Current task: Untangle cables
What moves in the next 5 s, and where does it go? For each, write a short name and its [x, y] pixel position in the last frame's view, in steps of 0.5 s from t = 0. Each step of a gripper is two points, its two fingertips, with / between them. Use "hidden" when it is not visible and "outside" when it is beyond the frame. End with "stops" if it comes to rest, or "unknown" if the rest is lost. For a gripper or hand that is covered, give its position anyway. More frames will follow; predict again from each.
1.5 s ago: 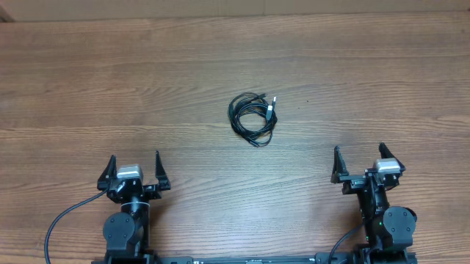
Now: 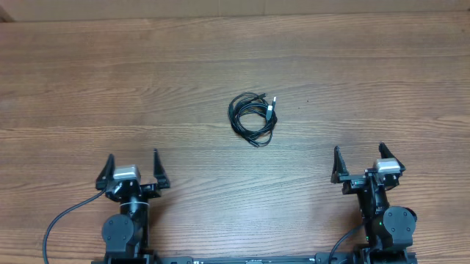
robot's left gripper: [114, 155]/[155, 150] [174, 151]/[195, 171] [136, 146]/[177, 177] [138, 132]/[181, 148] [165, 117]/[200, 129] [168, 126]/[212, 132] [175, 135]/[218, 135] [177, 133]/[219, 134] [177, 132]/[219, 134] [179, 132]/[221, 133] [187, 129]/[228, 132]
robot's right gripper: [338, 149]/[379, 145] [338, 149]/[379, 145] [338, 149]/[379, 145] [338, 149]/[379, 145] [338, 149]/[379, 145] [338, 149]/[379, 145] [338, 149]/[379, 145] [305, 172]/[335, 148] [310, 200]/[336, 157] [339, 194]/[385, 154] [342, 142]/[385, 118]

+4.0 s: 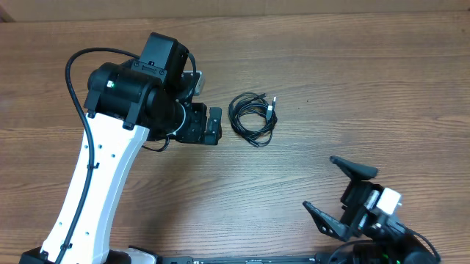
robot's left gripper: [177, 132]/[219, 134] [179, 132]/[221, 133] [187, 129]/[228, 132] [191, 120]/[232, 120] [204, 110]/[242, 110] [216, 119]/[242, 118] [226, 127]/[241, 125] [230, 124]/[240, 122] [233, 124]/[242, 122] [229, 124]/[238, 124] [229, 121]/[238, 121]
robot's right gripper: [310, 200]/[336, 157] [339, 194]/[385, 154] [342, 142]/[385, 118] [316, 131]/[343, 118] [301, 102]/[324, 109] [278, 119]/[302, 126] [260, 130]/[287, 131] stops

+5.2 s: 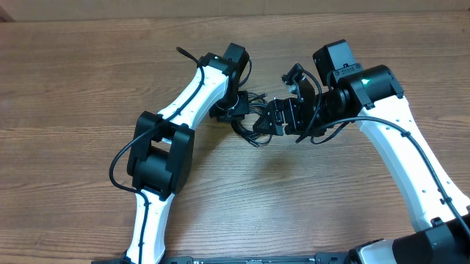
tangled black cables: [253, 119] [253, 119] [251, 120] [245, 119] [239, 118] [234, 117] [234, 105] [218, 125] [208, 132] [208, 113] [208, 94]
robot's left gripper: [230, 119]/[238, 119] [230, 120]/[238, 119] [232, 120]/[233, 120] [233, 97]/[233, 97] [235, 82]/[235, 82] [226, 77]/[226, 77] [222, 50]/[223, 50] [167, 45]/[168, 45] [187, 38]/[187, 38] outside [171, 12]/[171, 12]
robot's right gripper: [257, 131]/[285, 131] [257, 130]/[285, 130] [258, 130]/[285, 130] [258, 131]/[286, 131] [258, 131]/[286, 131] [258, 130]/[286, 130] [257, 129]/[285, 128] [258, 137]/[286, 138] stops

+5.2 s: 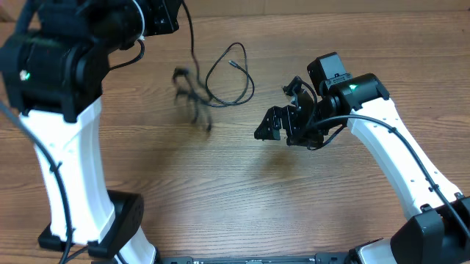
tangled black cables: [208, 87] [222, 95] [214, 106] [211, 109] [220, 107] [229, 105] [234, 99] [231, 98] [222, 100] [226, 103] [211, 115]
robot's left gripper: outside [169, 38]/[169, 38] [180, 20]/[180, 20] [141, 43]/[141, 42] [177, 44]/[177, 44] [208, 51]/[208, 50] [210, 57]/[210, 57] [157, 61]/[157, 61] [54, 73]/[54, 72] [42, 62]/[42, 62] [49, 63]/[49, 63]
robot's right gripper: [258, 137]/[287, 142] [258, 136]/[286, 140] [258, 136]/[286, 141] [222, 144]/[242, 134] [203, 150]/[229, 136] [217, 131]/[247, 126] [232, 123]/[264, 123] [238, 123]/[271, 124] [236, 124]/[273, 125] [241, 132]/[278, 131] [238, 133]/[275, 130]

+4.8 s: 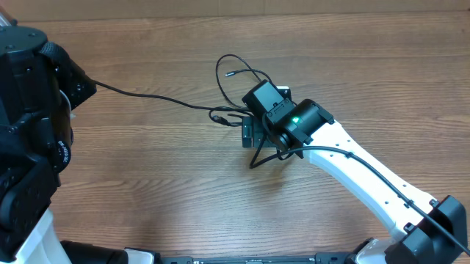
tangled black cables: [232, 105] [180, 130] [178, 128] [175, 126] [174, 124] [177, 124] [178, 124] stops
robot's left gripper: [46, 63]/[46, 63] [74, 62]/[75, 62] [144, 60]/[144, 60] [179, 55]/[179, 54] [206, 59]/[206, 59] [214, 61]/[214, 61] [216, 60]/[217, 60] [203, 56]/[203, 55] [207, 58]/[207, 58] [216, 60]/[216, 60] [193, 66]/[212, 49]
robot's right gripper: [251, 134]/[289, 133] [220, 140]/[254, 132] [216, 137]/[250, 128] [205, 141]/[235, 130] [187, 129]/[212, 115] [192, 108]/[212, 102] [201, 105]/[214, 102] [206, 105]/[217, 103] [206, 102]/[215, 101] [208, 99]/[209, 99] [211, 101]/[211, 101]

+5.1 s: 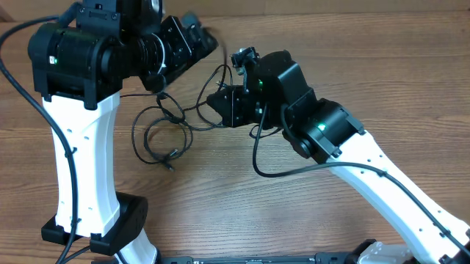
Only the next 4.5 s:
tangled black cables: [179, 120] [239, 132] [250, 132] [232, 138] [232, 138] [232, 138] [232, 138] [232, 137] [233, 136] [236, 123]
robot's left gripper: [180, 70]/[215, 42] [167, 62]/[211, 48] [184, 85]/[226, 81] [184, 95]/[225, 91] [187, 111]/[228, 110] [189, 129]/[226, 133] [199, 123]/[230, 139] [203, 128]/[217, 141] [208, 133]/[208, 133] [213, 110]/[213, 110]
robot's right gripper: [212, 101]/[212, 101] [240, 90]/[240, 90] [245, 69]/[245, 69] [253, 81]/[261, 80] [253, 123]/[294, 125] [281, 114]/[318, 125] [304, 120]/[338, 134] [302, 117]/[336, 129] [301, 118]/[335, 130] [290, 139]/[307, 146]

